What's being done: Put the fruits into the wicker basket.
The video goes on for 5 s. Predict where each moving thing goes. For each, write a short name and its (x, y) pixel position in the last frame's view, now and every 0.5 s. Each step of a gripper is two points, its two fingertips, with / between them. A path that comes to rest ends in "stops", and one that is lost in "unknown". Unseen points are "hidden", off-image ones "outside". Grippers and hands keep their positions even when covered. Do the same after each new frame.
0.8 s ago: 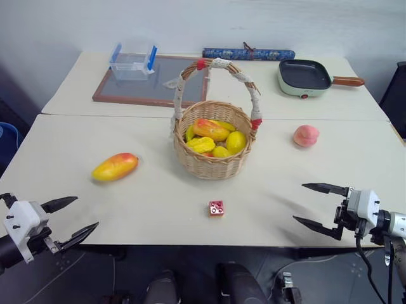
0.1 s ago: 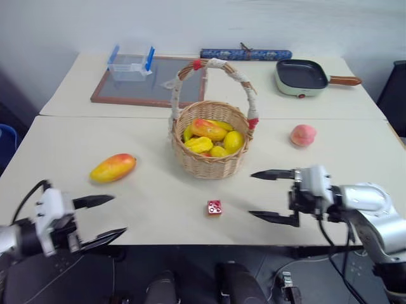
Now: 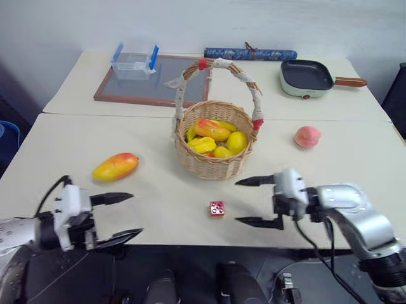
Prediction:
red and yellow toy block: (217, 209) (214, 208) (242, 201) (314, 185) (343, 180) (346, 183) (347, 184) (351, 186) hidden (343, 182) (344, 181)
yellow-red mango: (115, 167) (112, 168) (117, 167) (113, 168) (112, 168) (116, 166) (117, 166) (140, 145) (189, 134) (209, 139) (209, 140)
left gripper: (134, 195)/(143, 229) (147, 196)/(155, 231) (169, 201)/(177, 237) (175, 180)/(183, 215) (89, 180)/(109, 203) (60, 168)/(80, 188) (103, 156)/(116, 180) (142, 133)/(155, 161) (192, 117)/(204, 143) (192, 105)/(203, 136) (175, 120)/(186, 152)
right gripper: (234, 184)/(234, 219) (209, 196)/(210, 226) (235, 193)/(232, 207) (312, 174)/(298, 186) (309, 158)/(293, 181) (255, 158)/(242, 192) (236, 164)/(224, 199) (266, 156)/(247, 185) (292, 153)/(266, 176) (338, 167)/(307, 187) (323, 133)/(301, 143)

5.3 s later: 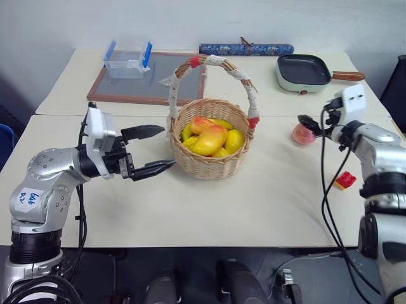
red and yellow toy block: (345, 181) (337, 174) (334, 173) hidden hidden hidden hidden hidden (334, 173) stops
yellow-red mango: (209, 140) (203, 139) (200, 139) (202, 139) (206, 138) (207, 137) (200, 137) (217, 135) (273, 117) (292, 131) (291, 132)
pink peach: (304, 133) (298, 131) (304, 126) (253, 131) (203, 132) (181, 133) (175, 134) (192, 125) (252, 99) (272, 113) (270, 116)
wicker basket: (212, 128) (205, 127) (202, 127) (202, 127) (204, 127) (204, 127) (197, 127) (217, 122) (279, 101) (295, 119) (293, 121)
left gripper: (165, 129)/(176, 161) (164, 135)/(176, 168) (159, 138)/(170, 171) (149, 146)/(162, 175) (144, 149)/(158, 176) (144, 147)/(158, 175) (149, 139)/(163, 169) (148, 138)/(163, 168) (162, 132)/(174, 162) (165, 136)/(176, 166) (138, 176)/(150, 202)
right gripper: (314, 112)/(298, 117) (298, 126)/(285, 139) (304, 127)/(293, 136) (264, 133)/(252, 151) (224, 135)/(213, 162) (226, 138)/(220, 165) (231, 99)/(226, 123) (242, 112)/(240, 118) (307, 103)/(301, 107) (331, 115)/(317, 121) (330, 147)/(309, 169)

